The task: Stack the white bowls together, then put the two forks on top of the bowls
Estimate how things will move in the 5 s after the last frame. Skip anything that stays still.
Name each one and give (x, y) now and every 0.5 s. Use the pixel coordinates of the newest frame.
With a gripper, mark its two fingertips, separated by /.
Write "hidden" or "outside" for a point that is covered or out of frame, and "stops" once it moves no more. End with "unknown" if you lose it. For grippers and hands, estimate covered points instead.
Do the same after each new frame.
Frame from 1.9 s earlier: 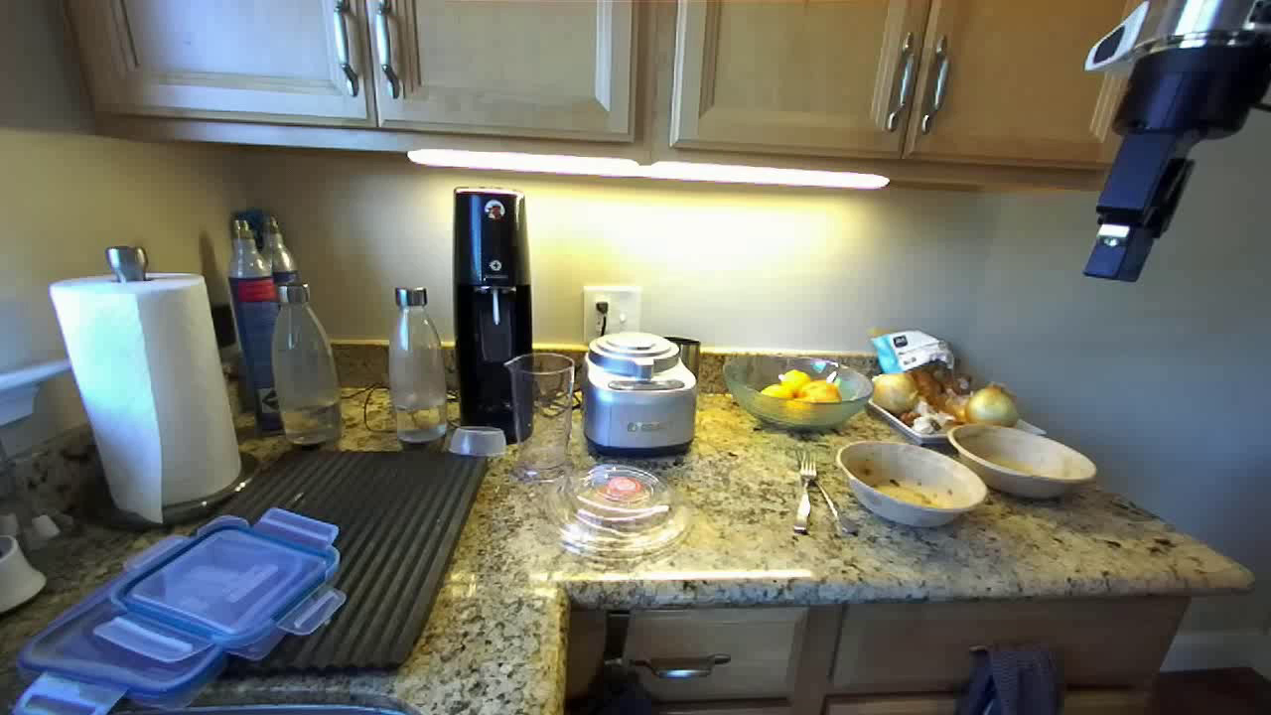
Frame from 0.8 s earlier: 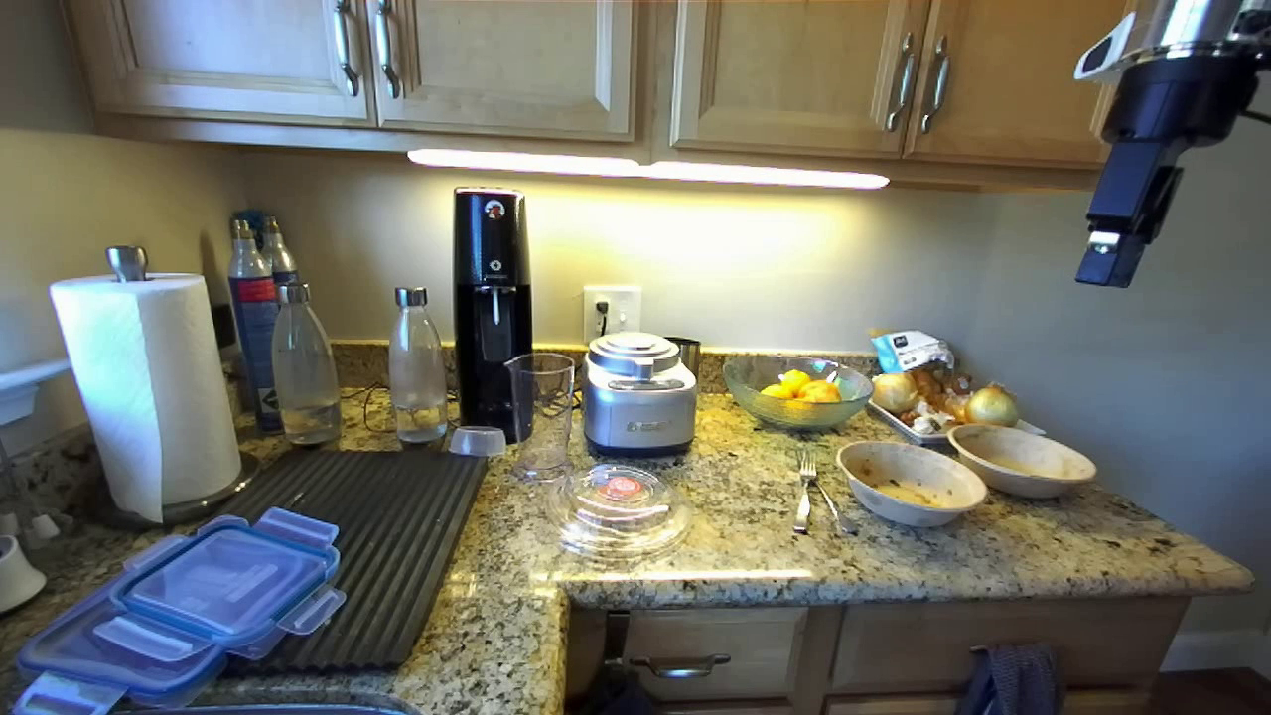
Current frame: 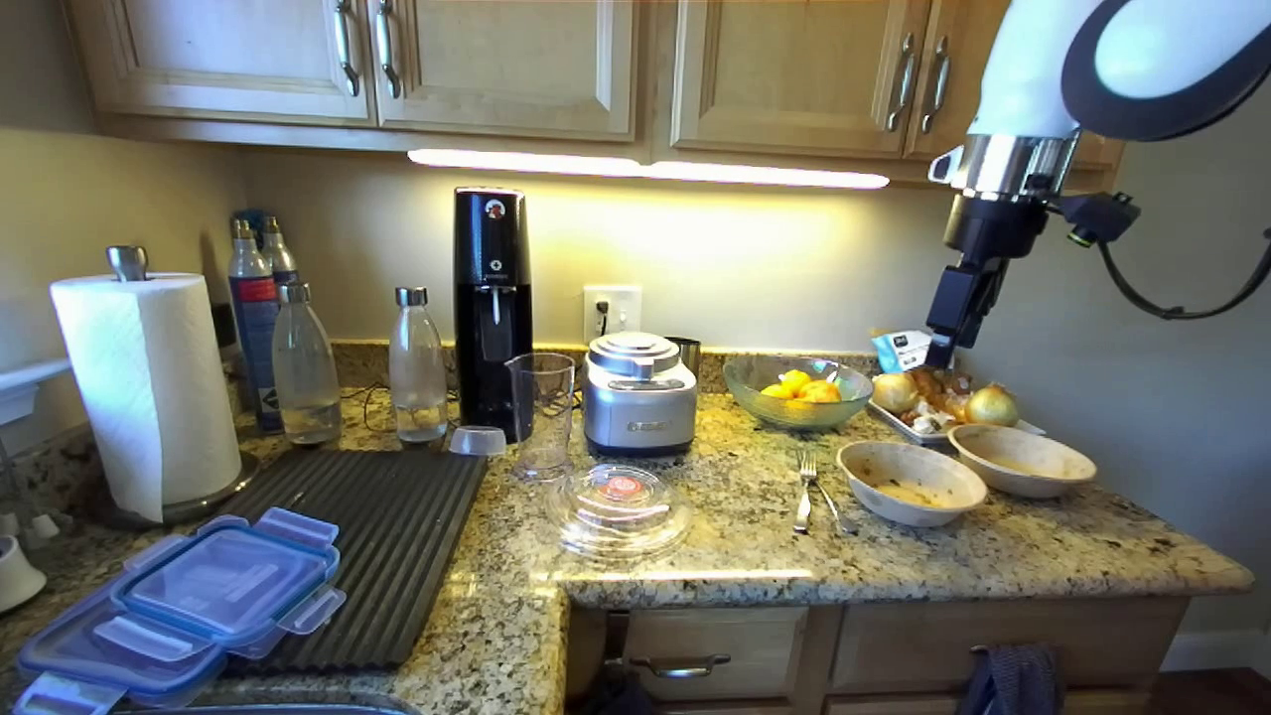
white bowl: (912, 483) (912, 483) (912, 483) (912, 483) (912, 483) (912, 483) (912, 483) (910, 483) (910, 481) (908, 471) (922, 434)
gripper: (960, 344)/(936, 364) (937, 373)/(898, 399) (932, 379)/(892, 405) (922, 409)/(881, 437) (895, 450)/(855, 478) (882, 471)/(843, 501) (879, 486)/(849, 509) (870, 495)/(858, 504) (866, 493)/(863, 495) (877, 476)/(874, 479) (884, 426)/(881, 429)

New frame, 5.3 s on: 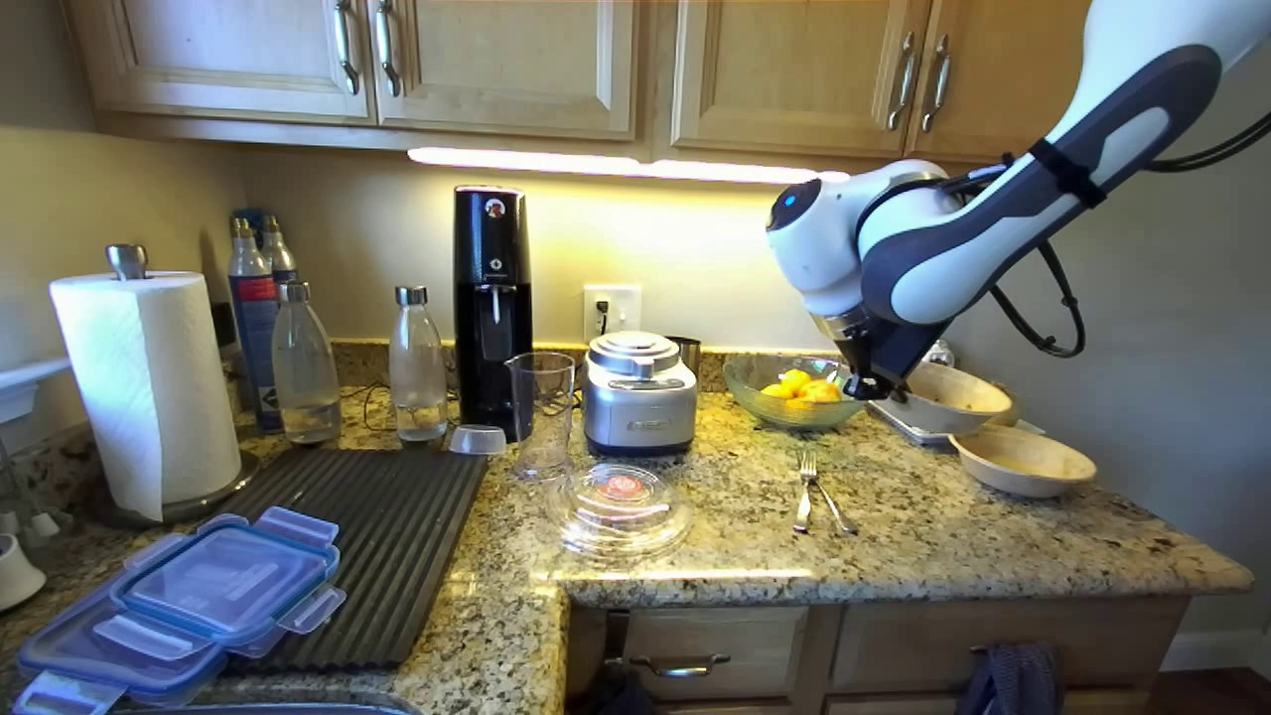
white bowl: (939, 397) (976, 406) (1013, 416) (1041, 424) (1035, 431) (1027, 437) stops
gripper: (901, 396)/(898, 399) (937, 385)/(934, 388) (972, 396)/(967, 399) (991, 420)/(987, 423) (986, 426)/(982, 428) (974, 433)/(960, 443) (939, 388)/(903, 415) (899, 403)/(844, 422) (871, 453)/(811, 455) (856, 460)/(795, 457) (843, 472)/(783, 464)

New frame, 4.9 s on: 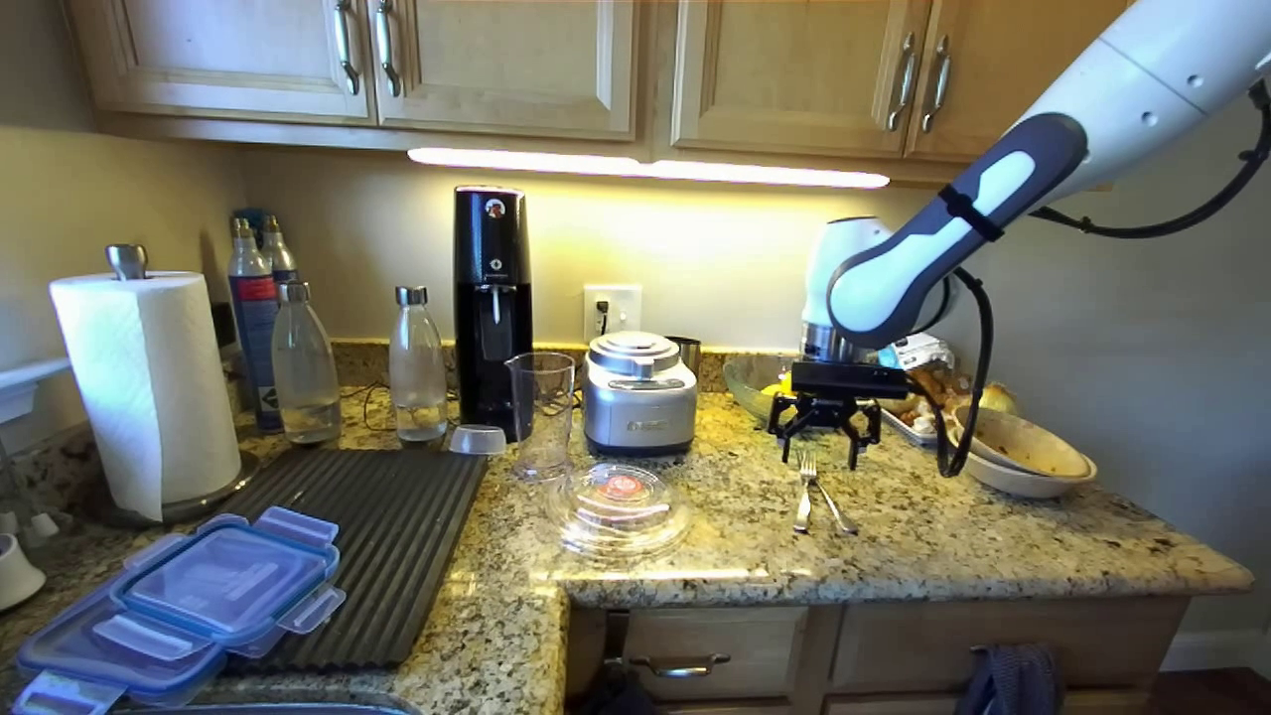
gripper: (849, 467)/(789, 462) (830, 487)/(777, 473) (823, 499)/(772, 483) (807, 501)/(780, 491) (796, 495)/(793, 494) (801, 487)/(796, 486) (823, 443)/(813, 443) (829, 454)/(790, 454) (820, 480)/(763, 468) (815, 501)/(766, 485) (800, 500)/(774, 489)

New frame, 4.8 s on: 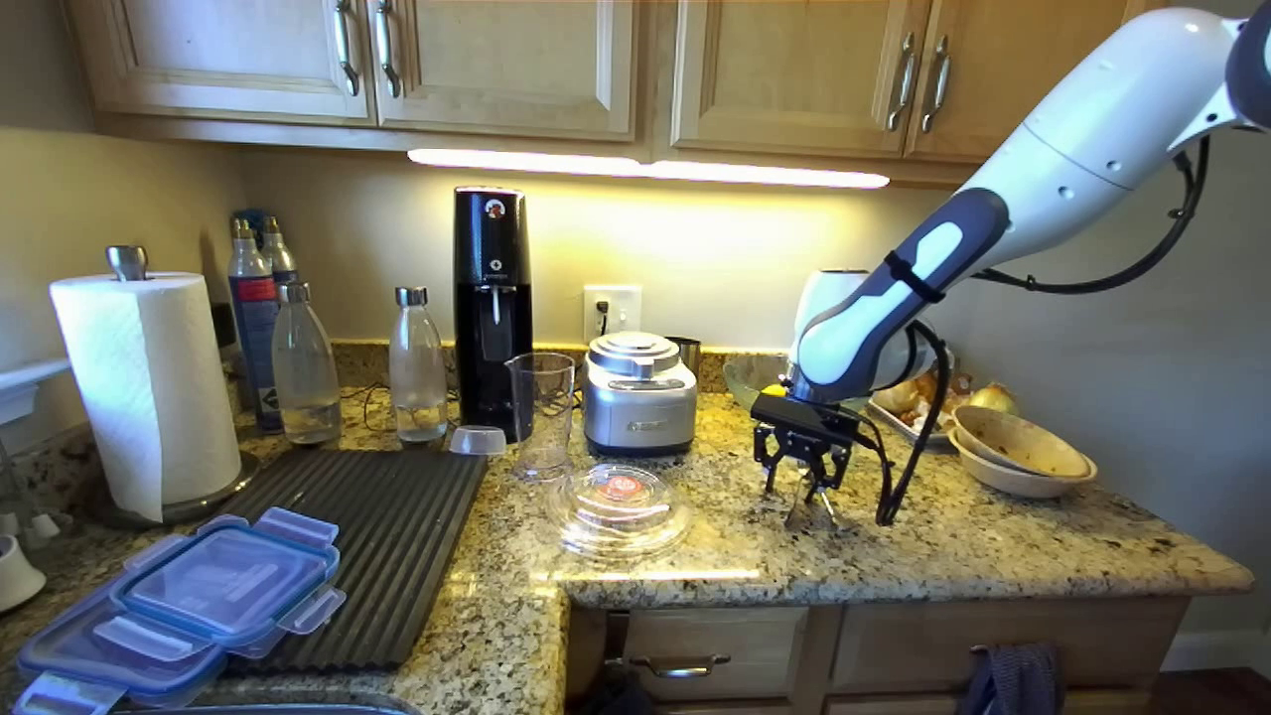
gripper: (809, 503)/(772, 489) (789, 494)/(779, 490) (785, 491)/(781, 489) (784, 470)/(780, 468) (791, 453)/(785, 452) (810, 477)/(778, 469) (819, 491)/(767, 470) (813, 482)/(770, 462) (819, 483)/(785, 467) (828, 493)/(794, 477) (826, 501)/(792, 485)

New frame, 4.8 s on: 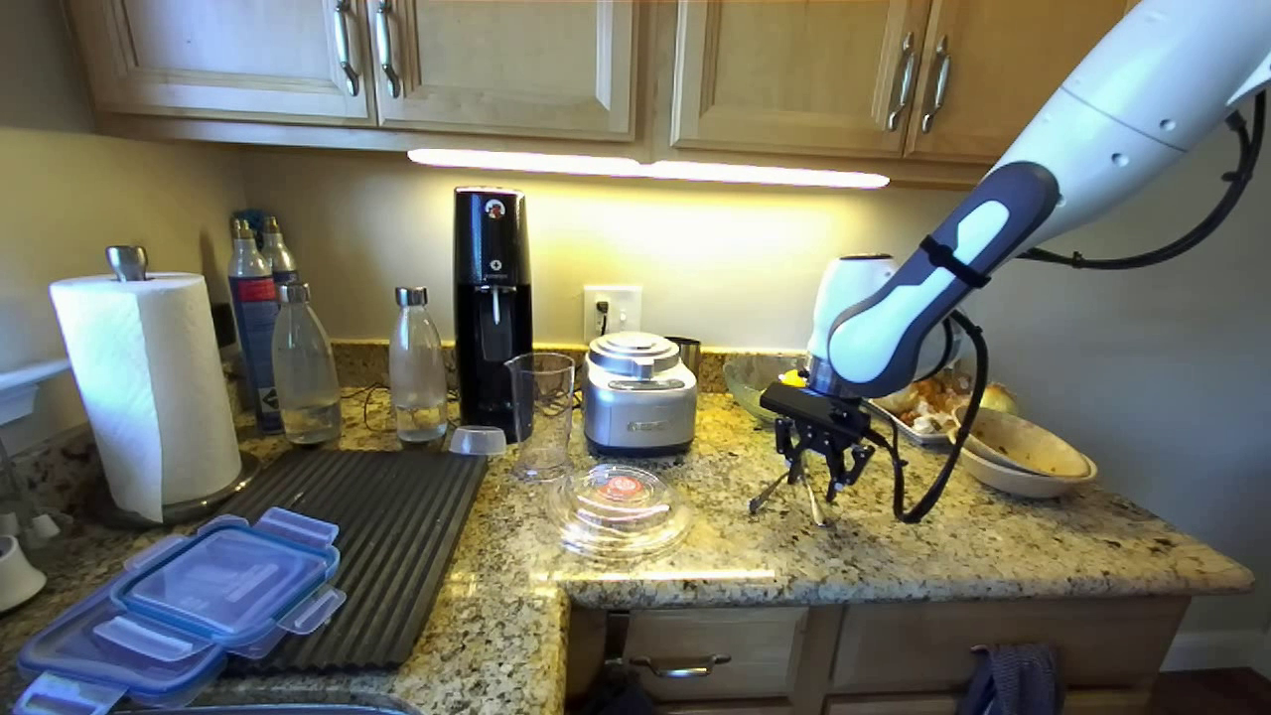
gripper: (829, 498)/(794, 482) (819, 501)/(785, 484) (799, 484)/(766, 468) (791, 483)/(765, 471) (790, 487)/(767, 476) (805, 494)/(764, 476) (793, 488)/(778, 482) (785, 484)/(781, 483) (779, 464)/(776, 462) (766, 463)/(755, 458) (783, 489)/(742, 476)

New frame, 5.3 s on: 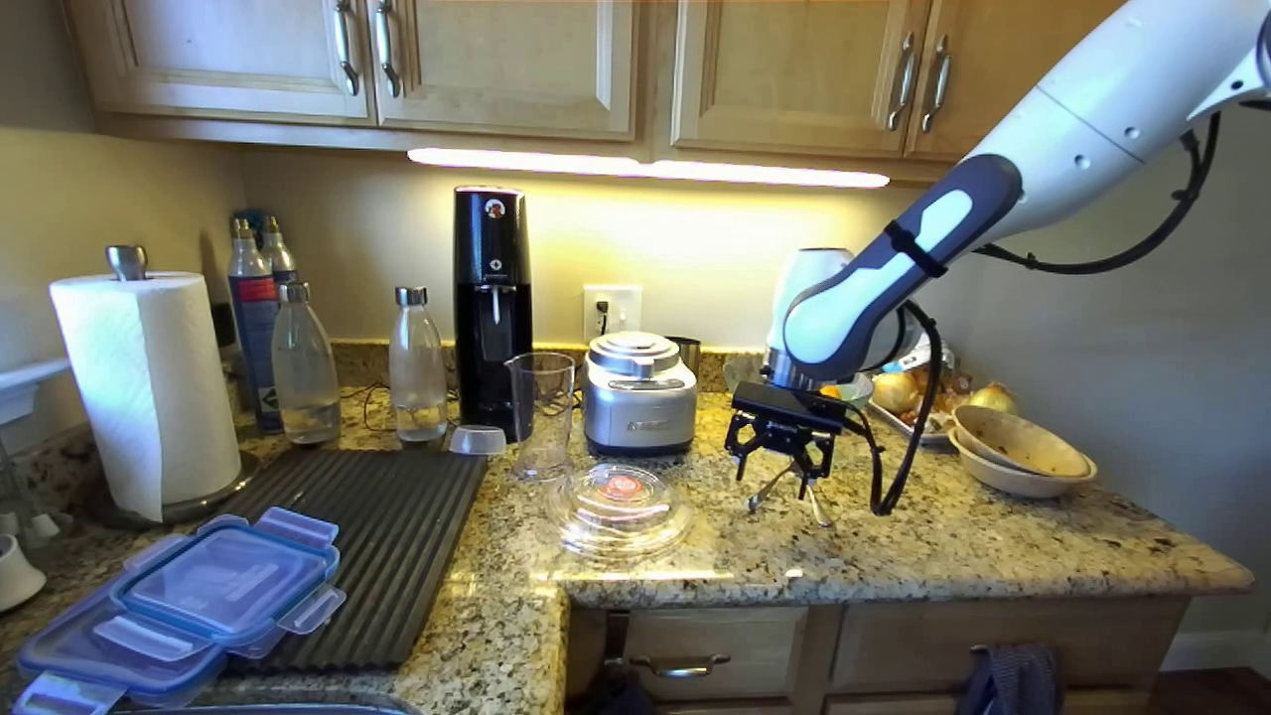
gripper: (798, 497)/(744, 480) (793, 514)/(747, 500) (774, 506)/(757, 500) (767, 503)/(762, 501) (767, 487)/(762, 485) (773, 464)/(768, 462) (808, 465)/(784, 461) (834, 470)/(784, 466) (833, 473)/(779, 472) (828, 480)/(775, 482) (805, 482)/(772, 483)

